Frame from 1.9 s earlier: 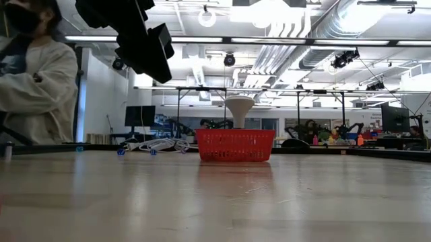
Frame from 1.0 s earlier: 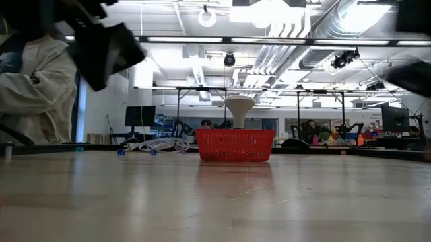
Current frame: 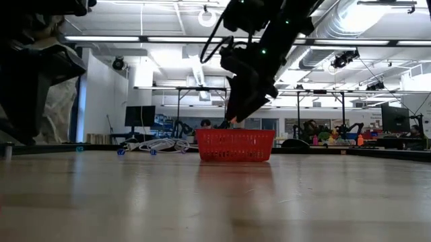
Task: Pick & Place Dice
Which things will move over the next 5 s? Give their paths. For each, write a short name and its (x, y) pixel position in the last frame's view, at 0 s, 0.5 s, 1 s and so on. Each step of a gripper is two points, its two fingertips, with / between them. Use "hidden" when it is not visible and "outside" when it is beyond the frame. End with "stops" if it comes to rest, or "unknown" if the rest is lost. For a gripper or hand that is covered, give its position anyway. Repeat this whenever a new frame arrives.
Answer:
robot's left gripper: (31, 135)/outside (42, 136)/outside (39, 135)/outside (57, 132)/outside (57, 132)/outside (42, 116)/outside (48, 154)/outside (30, 148)/outside (8, 197)/outside (56, 210)/outside outside
robot's right gripper: (229, 119)/(238, 121) (226, 119)/(235, 121) (245, 87)/(249, 94) (273, 101)/(277, 103) (274, 101)/(278, 103) (279, 103)/(282, 104) (284, 97)/(287, 101) (328, 28)/(316, 58) outside outside outside

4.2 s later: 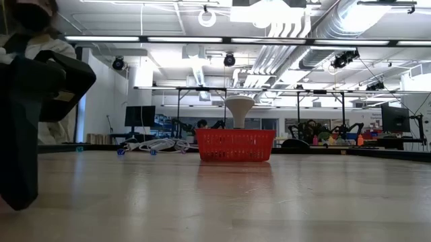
pink die: hidden hidden (4, 212) (16, 209) (84, 158) (185, 90) (221, 107) (227, 118) hidden hidden hidden
robot's left gripper: (30, 214)/outside (50, 237)/outside outside outside (53, 234)/outside (228, 67)/(228, 67) (225, 106)/(232, 104) (228, 118)/(237, 115) (233, 102)/(241, 97) (189, 67)/(183, 46) (122, 37)/outside

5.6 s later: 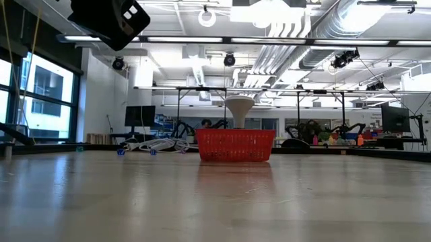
robot's left gripper: (113, 33)/outside (115, 33)/outside (115, 34)/outside (88, 74)/(37, 49) (8, 53)/outside outside (16, 67)/outside (57, 87)/outside (85, 107)/(45, 95) (83, 123)/(46, 107) (102, 125)/(75, 110)
robot's right gripper: outside outside outside (370, 89)/(369, 90) (236, 102)/(240, 103) (226, 110)/(235, 114) (221, 128)/(229, 131) (224, 87)/(228, 87) (306, 100)/(309, 98) (319, 131)/(328, 130) (320, 123)/(329, 123)

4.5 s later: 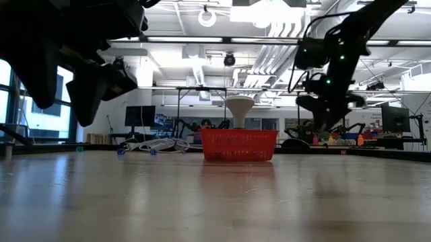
robot's left gripper: (83, 123)/(46, 107) (102, 125)/(75, 110) (118, 125)/(96, 112) (112, 125)/(90, 112) (113, 125)/(90, 111) (113, 121)/(90, 104) (112, 119)/(87, 101) (121, 120)/(99, 104) (117, 121)/(94, 105) (116, 123)/(94, 107) (124, 121)/(104, 105)
robot's right gripper: (319, 131)/(328, 130) (320, 123)/(329, 123) (327, 134)/(335, 132) (320, 135)/(329, 134) (325, 149)/(335, 147) (327, 154)/(337, 152) (331, 155)/(341, 154) (333, 148)/(343, 147) (337, 148)/(346, 147) (343, 155)/(351, 154) (343, 155)/(350, 154)

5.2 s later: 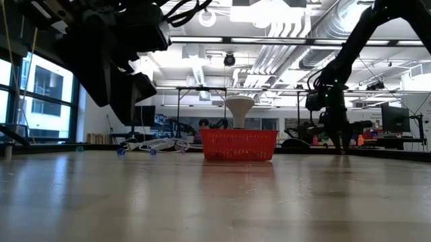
orange die: (343, 153) (326, 152) (299, 113) (269, 93) (246, 99) (237, 107) (224, 116) (213, 123) hidden hidden (200, 122)
robot's left gripper: (124, 121)/(104, 105) (122, 120)/(100, 103) (109, 120)/(89, 100) (116, 128)/(98, 112) (119, 119)/(95, 102) (123, 121)/(101, 104) (164, 120)/(158, 116) (177, 119)/(175, 116) stops
robot's right gripper: (344, 155)/(346, 154) (328, 152)/(330, 152) (313, 120)/(315, 119) (262, 90)/(264, 91) (239, 100)/(245, 103) (236, 105)/(246, 110) (223, 123)/(232, 124) (208, 120)/(217, 121) (205, 133)/(215, 133) (200, 127)/(210, 128) (195, 120)/(205, 122)

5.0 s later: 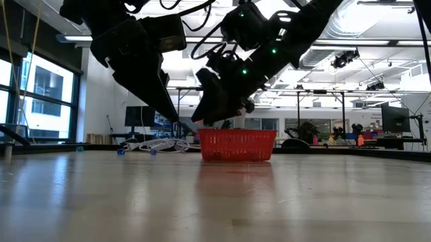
robot's left gripper: (175, 120)/(172, 117) (171, 121)/(168, 119) (170, 122)/(167, 119) (167, 123)/(162, 120) (165, 106)/(168, 109) (185, 124)/(188, 124) (187, 140)/(194, 140) (182, 141)/(189, 141) (178, 148)/(186, 148) (178, 150)/(187, 150) (180, 150)/(183, 150)
robot's right gripper: (195, 120)/(205, 122) (200, 126)/(211, 128) (198, 126)/(210, 129) (197, 129)/(208, 130) (220, 105)/(229, 105) (250, 100)/(257, 101) (301, 85)/(309, 80) stops

